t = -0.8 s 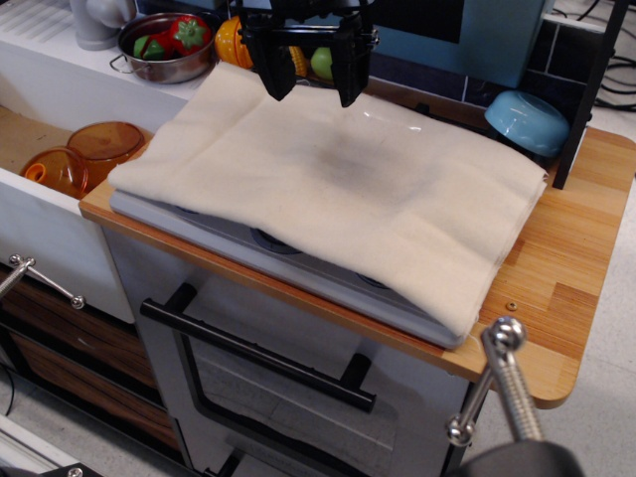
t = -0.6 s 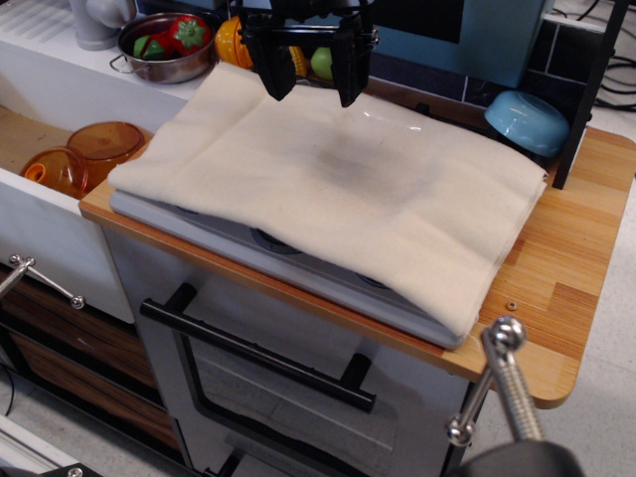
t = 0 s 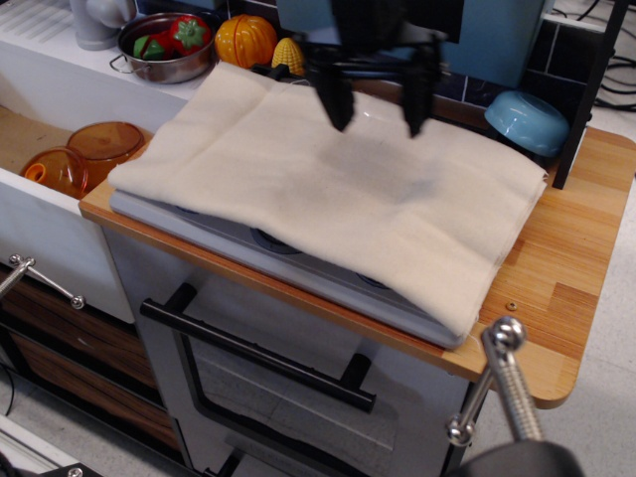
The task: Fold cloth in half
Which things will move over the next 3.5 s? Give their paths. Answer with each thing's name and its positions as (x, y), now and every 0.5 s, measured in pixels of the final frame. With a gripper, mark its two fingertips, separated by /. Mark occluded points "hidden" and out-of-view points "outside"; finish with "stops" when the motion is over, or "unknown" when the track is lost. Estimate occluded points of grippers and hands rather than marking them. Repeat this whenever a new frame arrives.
cream cloth: (340, 181) (340, 181) (342, 182) (348, 183) (345, 179) (313, 162) (272, 129) (238, 112)
black robot gripper: (340, 130)/(413, 136) (408, 169)/(485, 185) (454, 206)/(532, 232) (468, 231)/(532, 261) (471, 225)/(508, 237) (425, 147)/(447, 148) outside outside

